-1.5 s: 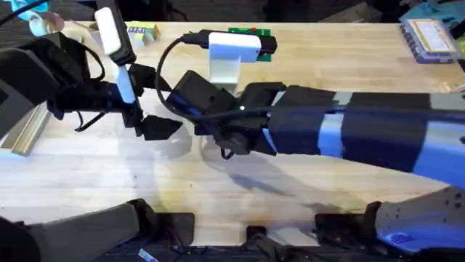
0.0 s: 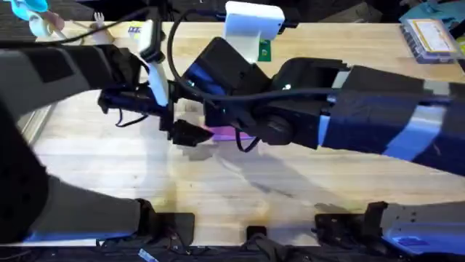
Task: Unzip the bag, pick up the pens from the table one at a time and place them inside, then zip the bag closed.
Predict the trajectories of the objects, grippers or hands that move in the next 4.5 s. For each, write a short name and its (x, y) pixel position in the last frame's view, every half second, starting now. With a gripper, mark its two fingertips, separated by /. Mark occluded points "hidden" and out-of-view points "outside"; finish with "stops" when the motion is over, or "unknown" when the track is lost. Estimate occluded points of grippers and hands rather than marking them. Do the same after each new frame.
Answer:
robot's left gripper: (211, 103)/(215, 131) (215, 103)/(218, 129) (216, 114)/(216, 115) stops
robot's right gripper: (219, 103)/(219, 103) (219, 103)/(219, 103) (222, 103)/(222, 103) (249, 96)/(249, 96) (285, 93)/(285, 93) (300, 91)/(300, 91) (306, 99)/(306, 99) (330, 107)/(331, 107) (321, 80)/(356, 87) (321, 78)/(362, 86)

